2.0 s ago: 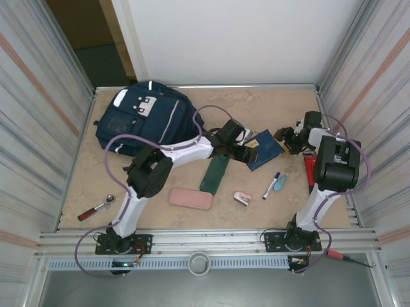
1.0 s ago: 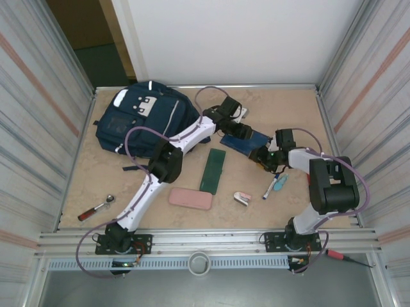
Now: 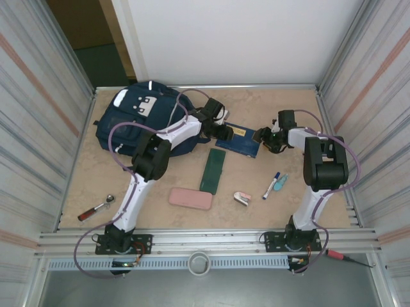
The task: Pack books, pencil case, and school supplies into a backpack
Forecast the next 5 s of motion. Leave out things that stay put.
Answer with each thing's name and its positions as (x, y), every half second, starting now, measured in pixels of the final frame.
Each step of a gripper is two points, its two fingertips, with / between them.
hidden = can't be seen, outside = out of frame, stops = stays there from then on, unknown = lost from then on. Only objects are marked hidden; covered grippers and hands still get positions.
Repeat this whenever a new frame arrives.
blue book with yellow label: (239, 140) (240, 140) (244, 133) (248, 125) (242, 118) (234, 114) (230, 115) (219, 104) (218, 96) (220, 97) (231, 102)
left gripper: (233, 132)/(231, 138) (231, 131)/(229, 137) (225, 123)/(224, 129) (220, 116)/(218, 122) (224, 118)/(213, 131) (225, 118)/(216, 132) (222, 116)/(220, 121) (213, 106)/(211, 109) (211, 100)/(209, 103) (209, 103)/(206, 111) (201, 111)/(196, 123)
right gripper: (252, 137)/(263, 145) (254, 139)/(262, 146) (259, 133)/(264, 139) (263, 127)/(265, 131) (254, 122)/(257, 126) (247, 120)/(250, 123) (245, 122)/(248, 127) (245, 125)/(251, 138) (233, 113)/(240, 129) (233, 106)/(237, 117) (245, 110)/(247, 115)

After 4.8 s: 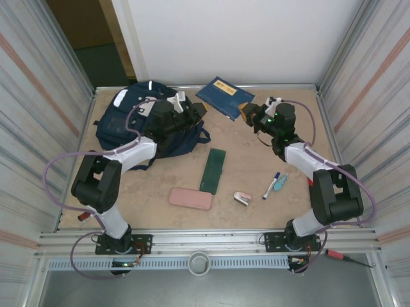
navy backpack: (150, 121) (150, 121) (150, 121) (159, 121) (175, 121) (184, 121) (184, 121) (185, 121) (185, 119) (202, 119) (209, 118)
blue book with yellow label: (225, 98) (241, 108) (249, 115) (239, 118) (220, 119) (209, 119) hidden hidden hidden hidden hidden
dark green flat case: (213, 171) (213, 171) (213, 171) (215, 172) (219, 173) stops
left gripper: (207, 106)/(202, 121) (192, 118)/(187, 127) (186, 122)/(181, 129) (187, 115)/(183, 121) (189, 102)/(187, 107) (189, 94)/(189, 98) (189, 93)/(188, 97) (190, 95)/(189, 99) (194, 99)/(193, 103) (212, 111)/(211, 114) (196, 138)/(192, 143)
right gripper: (239, 107)/(242, 111) (254, 115)/(256, 120) (261, 122)/(264, 127) (251, 123)/(253, 127) (233, 120)/(234, 124) (211, 118)/(212, 123) (215, 117)/(221, 126) (226, 127)/(232, 135) (234, 126)/(236, 130) (251, 113)/(252, 117) (253, 115)/(255, 121)

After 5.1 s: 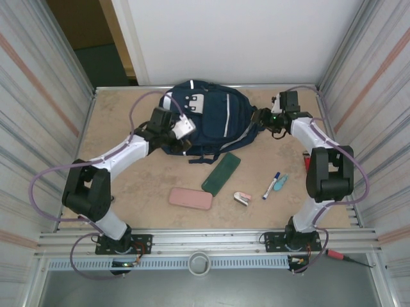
left gripper: (191, 144)/(186, 150) (193, 157)/(190, 164) (193, 155)/(190, 161) (193, 150)/(190, 157) (191, 145)/(189, 149) (191, 145)/(188, 148) (191, 145)/(188, 148) (191, 145)/(188, 148) (191, 145)/(188, 148) (193, 145)/(190, 149) (195, 147)/(193, 150)
right gripper: (252, 116)/(255, 122) (249, 131)/(252, 137) (248, 133)/(251, 139) (238, 138)/(240, 145) (206, 152)/(210, 159) (196, 152)/(199, 158) (196, 151)/(199, 155) (198, 151)/(201, 154) (200, 150)/(203, 153) (207, 150)/(209, 154) (217, 151)/(219, 156)

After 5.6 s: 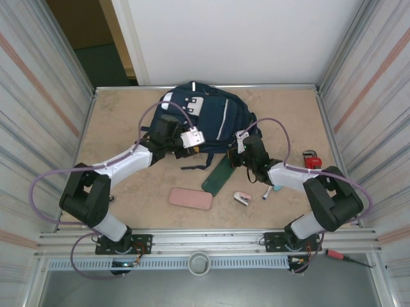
left gripper: (199, 149)/(197, 152) (213, 152)/(211, 156) (214, 153)/(212, 157) (211, 155)/(209, 159) (207, 157)/(205, 161) (205, 156)/(202, 160) (204, 152)/(202, 156) (204, 152)/(202, 155) (204, 152)/(202, 155) (204, 151)/(201, 155) (201, 150)/(199, 154)
right gripper: (229, 152)/(231, 159) (227, 148)/(229, 158) (228, 148)/(230, 156) (229, 149)/(230, 156) (229, 150)/(230, 156) (226, 153)/(228, 158) (220, 157)/(222, 162) (216, 155)/(218, 159) (217, 151)/(219, 155) (222, 149)/(225, 154) (236, 148)/(237, 155)

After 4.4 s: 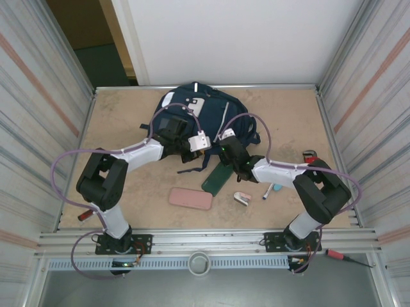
navy backpack: (201, 120) (199, 120) (196, 121) (197, 121) (196, 122) (193, 121) (191, 120) stops
dark green flat case: (221, 174) (221, 174) (221, 174) (221, 174) (220, 175) (217, 180) stops
left gripper: (204, 152)/(202, 155) (202, 150)/(200, 154) (197, 151)/(194, 155) (214, 154)/(212, 158) (223, 155)/(221, 159) (213, 153)/(211, 157) (204, 150)/(201, 154) (209, 151)/(207, 154) (215, 152)/(213, 155) stops
right gripper: (219, 150)/(222, 153) (235, 148)/(236, 154) (239, 148)/(241, 156) (237, 148)/(239, 157) (237, 149)/(239, 158) (239, 148)/(241, 157) (238, 143)/(239, 152) (234, 144)/(236, 153) (230, 145)/(233, 153) (227, 145)/(231, 153) (226, 146)/(230, 154)

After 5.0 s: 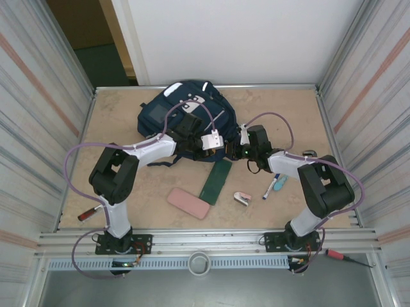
navy backpack: (188, 121) (188, 121) (186, 121) (184, 121) (183, 122) (181, 123) (179, 124) (178, 125) stops
left gripper: (215, 151)/(213, 154) (214, 150)/(212, 154) (206, 148)/(203, 152) (203, 149)/(200, 152) (213, 147)/(211, 151) (206, 146)/(204, 150) (193, 145)/(191, 149) (194, 145)/(191, 149) (198, 146)/(195, 149) (202, 146)/(199, 150) (197, 145)/(194, 148)
right gripper: (226, 146)/(230, 154) (227, 147)/(230, 155) (230, 145)/(233, 153) (226, 145)/(229, 153) (222, 145)/(225, 153) (219, 144)/(222, 152) (215, 142)/(218, 151) (214, 142)/(217, 151) (213, 143)/(216, 152) (213, 144)/(215, 153) (212, 141)/(215, 151)

